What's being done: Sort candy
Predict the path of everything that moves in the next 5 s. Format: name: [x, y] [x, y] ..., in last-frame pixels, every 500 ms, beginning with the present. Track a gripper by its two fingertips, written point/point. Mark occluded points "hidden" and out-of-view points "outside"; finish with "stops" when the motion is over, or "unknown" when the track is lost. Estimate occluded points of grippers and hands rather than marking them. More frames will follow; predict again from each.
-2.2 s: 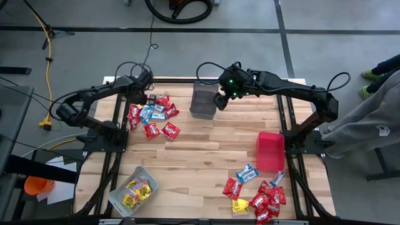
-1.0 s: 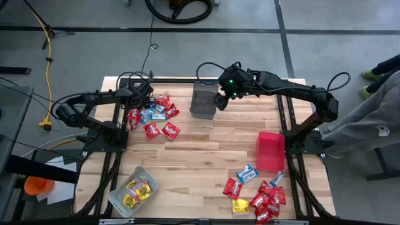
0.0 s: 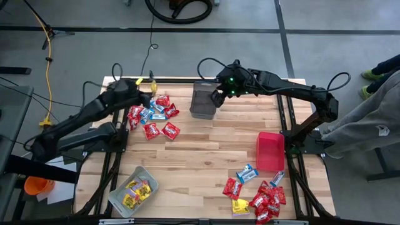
yellow candy packet: [154, 87] [161, 105] [157, 152] [148, 178] [138, 190] [132, 189] stops
robot's left gripper: [155, 94]/[155, 94] [161, 112]/[161, 112] [155, 155]/[155, 155] [134, 192]/[134, 192] [133, 186]/[133, 186] [131, 183]/[130, 191] [175, 151]/[176, 161] [181, 144]/[182, 154] [180, 144]/[182, 154] [174, 122]/[175, 133] [176, 131]/[178, 141]
robot's right gripper: [209, 96]/[216, 89] [200, 108]/[204, 102] [219, 128]/[222, 119] [233, 149]/[236, 136] [238, 156]/[240, 143] [237, 155]/[241, 143] [238, 193]/[244, 184] [241, 213]/[246, 202] [243, 206]/[248, 197] [247, 192]/[247, 190] [215, 163]/[215, 162]

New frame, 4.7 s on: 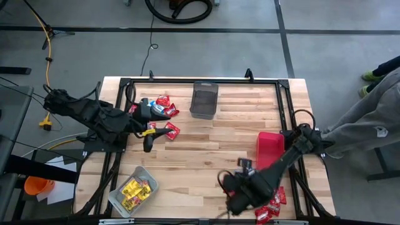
yellow candy packet: hidden hidden hidden [186, 142] [175, 152] [150, 174] [134, 191] [133, 196] stops
robot's left gripper: [171, 118]/[173, 129] [181, 140]/[182, 150] [183, 139]/[185, 148] [184, 139]/[185, 145] [181, 140]/[181, 140] [145, 175]/[145, 175] [135, 186]/[135, 186] [135, 184]/[135, 189] [153, 140]/[155, 148] [146, 126]/[153, 129] [149, 125]/[156, 128]
robot's right gripper: [234, 179]/[234, 179] [207, 152]/[207, 152] [194, 143]/[194, 143] [191, 143]/[191, 142] [192, 149]/[197, 138] [217, 143]/[224, 131] [233, 149]/[240, 137] [235, 155]/[243, 144] [229, 156]/[237, 147] [226, 147]/[236, 140] [226, 143]/[236, 135]

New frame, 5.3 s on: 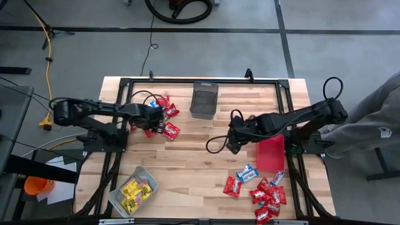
red candy packet: [151, 131] [164, 124] [185, 115] [193, 114] [198, 108] [204, 102] [206, 99] stops
robot's left gripper: [148, 127]/[155, 129] [164, 124]/[164, 124] [192, 115]/[193, 115] [194, 118]/[194, 118] [202, 97]/[202, 97] [204, 97]/[205, 98] [198, 93]/[203, 98] [178, 104]/[183, 110] [170, 124]/[174, 130] [168, 129]/[171, 135] [173, 132]/[173, 132]
robot's right gripper: [231, 140]/[239, 130] [234, 135]/[240, 124] [223, 137]/[229, 125] [203, 128]/[208, 119] [209, 115]/[214, 107] [215, 106]/[221, 98] [215, 106]/[222, 98] [216, 107]/[222, 99] stops

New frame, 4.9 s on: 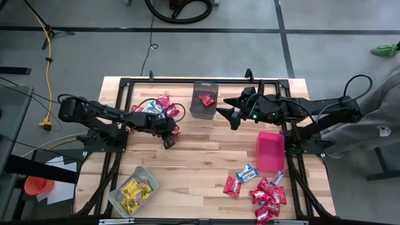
red candy packet: [172, 131] [183, 105] [188, 102] [198, 94] [204, 93] [204, 105] stops
red candy packet: [233, 187] [233, 187] [233, 187] [233, 187] [233, 187] [233, 187] hidden hidden hidden hidden [224, 121]
robot's left gripper: [171, 133]/[172, 134] [181, 109]/[181, 109] [183, 109]/[183, 109] [199, 93]/[199, 93] [203, 97]/[204, 97] [201, 89]/[205, 92] [184, 109]/[185, 115] [177, 115]/[179, 121] stops
robot's right gripper: [217, 109]/[223, 101] [217, 109]/[223, 101] [217, 109]/[223, 101] [217, 109]/[223, 100] [216, 111]/[222, 102] [216, 113]/[222, 104] [231, 161]/[235, 151] [235, 186]/[237, 173] [234, 191]/[235, 178] [234, 172]/[234, 171] [231, 122]/[231, 122]

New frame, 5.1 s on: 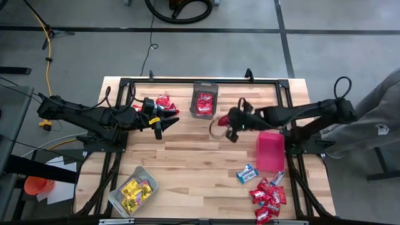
red candy packet: [224, 121] [212, 99] [205, 93] [201, 103] stops
red candy packet: [171, 111] [171, 111] [171, 111] [171, 111] [171, 111] [171, 111] [171, 111] [171, 111] [171, 111] [176, 101] [188, 85]
robot's left gripper: [177, 113]/[179, 118] [176, 112]/[179, 117] [176, 112]/[179, 117] [176, 112]/[179, 117] [176, 112]/[179, 117] [176, 111]/[179, 116] [173, 102]/[176, 106] [165, 105]/[170, 109] [169, 112]/[173, 116] [172, 103]/[172, 104] [186, 89]/[186, 89]
robot's right gripper: [227, 121]/[227, 121] [211, 101]/[211, 101] [208, 91]/[210, 90] [203, 97]/[210, 90] [221, 117]/[227, 108] [237, 126]/[242, 119] [236, 126]/[242, 119] [236, 126]/[242, 120] [236, 124]/[242, 119] [235, 124]/[242, 118] [235, 120]/[241, 114]

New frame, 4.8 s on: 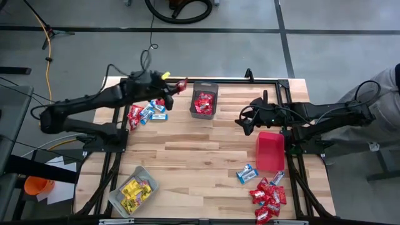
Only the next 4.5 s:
red candy packet: [181, 86] [198, 83] [204, 93] [204, 98] [203, 100] stops
robot's left gripper: [180, 89]/[180, 89] [196, 86]/[196, 86] [201, 93]/[204, 96] [195, 93]/[201, 97] [196, 93]/[202, 94] [194, 91]/[194, 98] [178, 110]/[178, 118] stops
robot's right gripper: [235, 121]/[242, 115] [234, 120]/[240, 114] [233, 118]/[240, 112] [233, 118]/[239, 112] [231, 116]/[238, 111] [229, 117]/[234, 111] [228, 117]/[233, 111] [233, 146]/[234, 141] [248, 198]/[254, 192] [255, 202]/[261, 192]

